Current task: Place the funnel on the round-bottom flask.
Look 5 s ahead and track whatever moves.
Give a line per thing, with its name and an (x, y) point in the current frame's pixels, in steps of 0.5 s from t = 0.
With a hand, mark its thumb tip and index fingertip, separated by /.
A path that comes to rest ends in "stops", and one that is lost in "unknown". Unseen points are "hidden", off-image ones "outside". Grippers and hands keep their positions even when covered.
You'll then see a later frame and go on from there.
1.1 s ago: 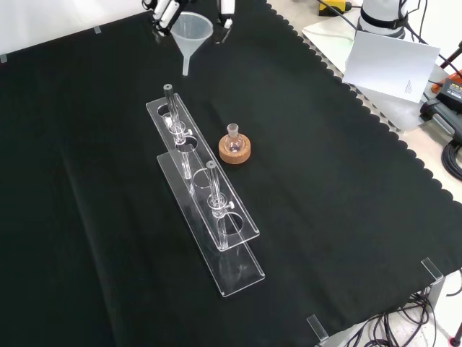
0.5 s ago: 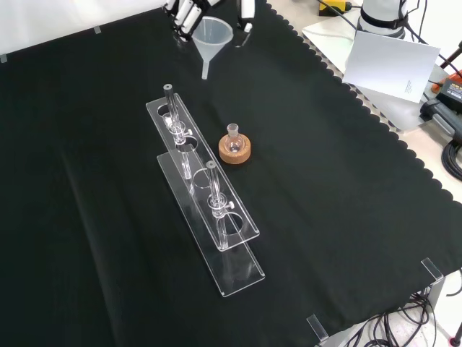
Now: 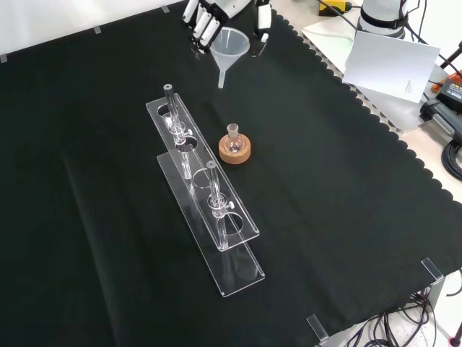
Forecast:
translucent plastic funnel: (227, 52) (230, 67) (231, 81) (234, 89) (237, 93) (236, 98) (235, 101) (235, 105) (234, 109) (233, 114) (232, 114)
white five-fingered robot hand: (253, 54)/(200, 56) (255, 69)/(203, 72) (255, 81)/(205, 88) (257, 90)/(209, 98) (259, 93)/(212, 102) (259, 97)/(212, 107) (258, 100)/(211, 109) (257, 104)/(210, 113) (255, 107)/(209, 118) (254, 111)/(209, 122) (253, 111)/(207, 123)

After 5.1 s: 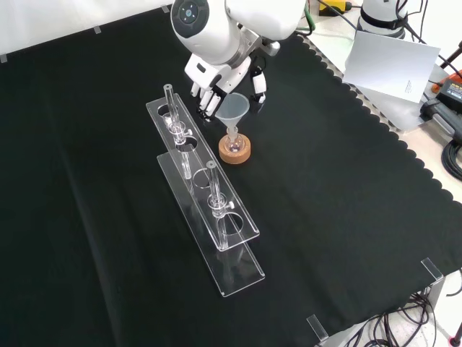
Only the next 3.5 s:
white five-fingered robot hand: (253, 111)/(207, 123) (253, 109)/(208, 121) (254, 111)/(208, 123) (254, 114)/(208, 126) (254, 114)/(207, 127) (255, 114)/(205, 127) (263, 108)/(203, 118) (263, 93)/(200, 97)

